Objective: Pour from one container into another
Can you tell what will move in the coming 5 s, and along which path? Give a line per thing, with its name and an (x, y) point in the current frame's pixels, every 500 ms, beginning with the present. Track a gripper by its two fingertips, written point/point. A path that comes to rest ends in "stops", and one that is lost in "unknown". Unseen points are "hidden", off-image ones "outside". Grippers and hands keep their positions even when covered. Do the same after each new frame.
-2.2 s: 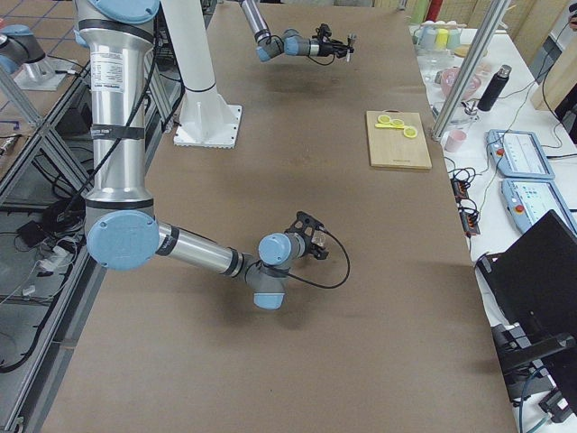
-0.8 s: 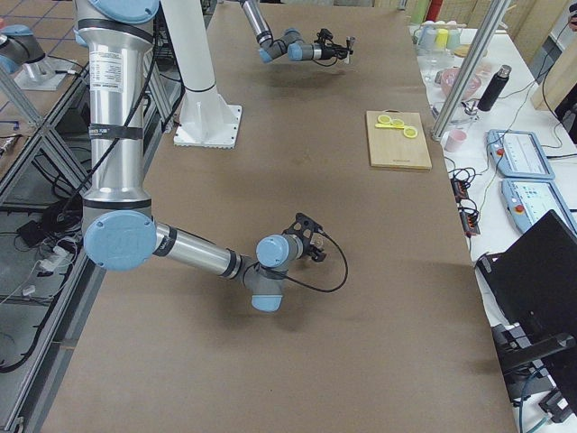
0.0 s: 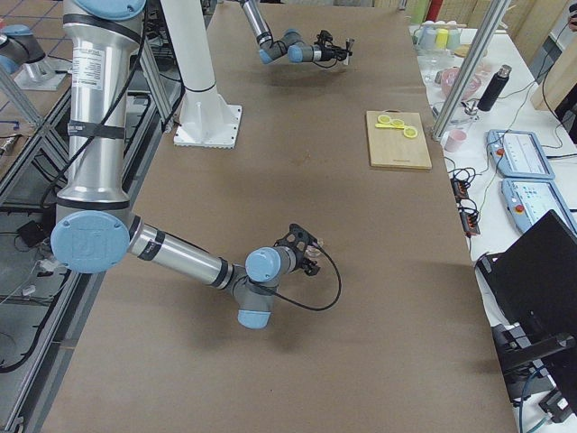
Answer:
robot's left gripper: (350, 53)/(352, 55) (350, 54)/(352, 56) (349, 53)/(352, 57) (348, 53)/(352, 57) (345, 50)/(352, 58) (345, 46)/(352, 54) (342, 38)/(349, 46) (341, 26)/(348, 36) (340, 23)/(345, 36) (338, 27)/(341, 41) (335, 41)/(331, 57)
robot's right gripper: (295, 248)/(315, 263) (280, 262)/(298, 283) (263, 273)/(277, 298) (266, 279)/(277, 307) (279, 285)/(286, 314) (288, 285)/(291, 314) (283, 275)/(281, 304) (275, 261)/(273, 291) (262, 257)/(258, 287) (251, 272)/(249, 304) (258, 299)/(257, 332)

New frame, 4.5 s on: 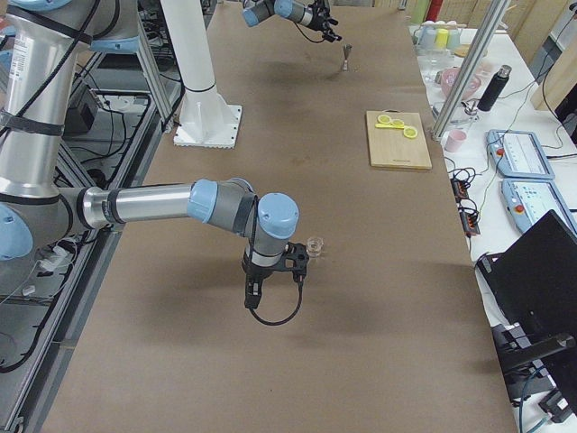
robot's left gripper: (338, 27)/(340, 42) (335, 42)/(331, 58) (336, 43)/(327, 57) (344, 34)/(333, 45) (349, 19)/(337, 28) (343, 6)/(334, 13) outside/(327, 7) outside outside outside outside
robot's right gripper: (251, 273)/(248, 305) (259, 301)/(258, 334) (274, 307)/(269, 340) (275, 307)/(270, 340) (275, 307)/(270, 340) (279, 305)/(275, 338) (282, 301)/(279, 334) stops

